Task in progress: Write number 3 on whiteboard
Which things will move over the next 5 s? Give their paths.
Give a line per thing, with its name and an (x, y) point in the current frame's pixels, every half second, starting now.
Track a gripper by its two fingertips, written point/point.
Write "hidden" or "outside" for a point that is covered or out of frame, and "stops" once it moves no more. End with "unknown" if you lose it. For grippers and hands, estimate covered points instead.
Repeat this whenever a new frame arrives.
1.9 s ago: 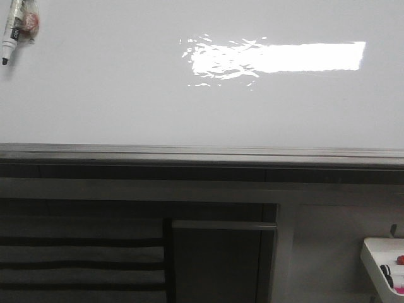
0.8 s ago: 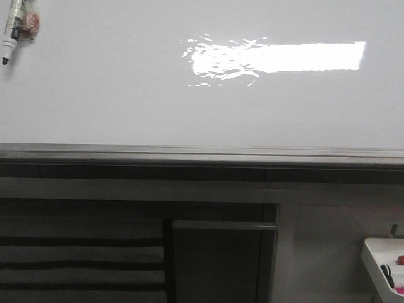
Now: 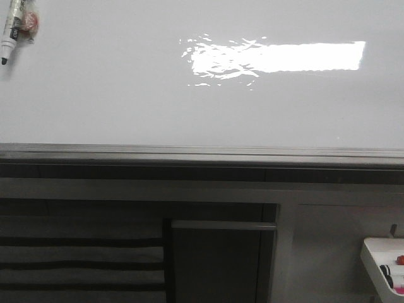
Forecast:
marker with taped red magnet: (18, 21) (18, 21) (18, 21) (18, 21) (18, 21) (18, 21) (18, 21) (33, 17) (96, 18) (151, 19) (159, 23)
left gripper: outside outside outside outside outside (3, 28)/(0, 32) (45, 51)/(1, 48) (30, 51)/(14, 44) (76, 57)/(71, 43) (114, 65)/(117, 44) (120, 70)/(125, 48)

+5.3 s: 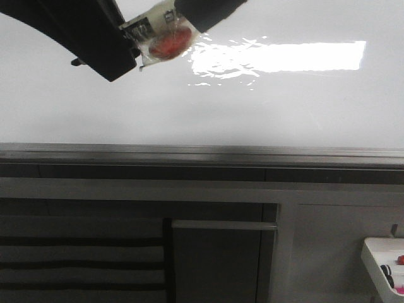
marker with taped red magnet: (164, 25) (165, 25) (166, 25) (193, 16) (292, 10) (346, 18) (273, 17) (247, 53) (246, 89) (239, 74) (230, 23)
left gripper: (123, 73)/(129, 51) (124, 73)/(130, 51) (125, 73)/(131, 51) (125, 73)/(131, 51) outside outside outside outside outside outside (74, 45)/(86, 19)
right gripper: (192, 24)/(186, 8) (191, 28)/(186, 11) (191, 31)/(186, 14) (191, 31)/(186, 14) outside (370, 17)/(364, 6) (299, 13)/(294, 8) (257, 50)/(272, 49) (256, 87)/(272, 85) (257, 71)/(262, 64) (261, 18)/(249, 4)

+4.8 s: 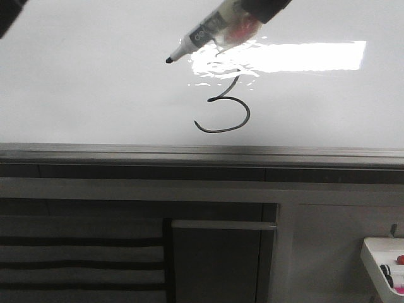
marker with taped red magnet: (229, 23) (230, 23) (231, 25) (232, 25) (177, 30) (44, 24) (35, 26) (26, 28) (17, 30) (21, 41) (26, 52)
left gripper: (3, 33)/(19, 5) (181, 63)/(187, 39) (210, 58)/(206, 38) (208, 57)/(205, 37) (156, 61)/(153, 44) (39, 55)/(30, 42) (29, 59)/(21, 35) (20, 64)/(11, 29) (10, 68)/(2, 22) outside outside

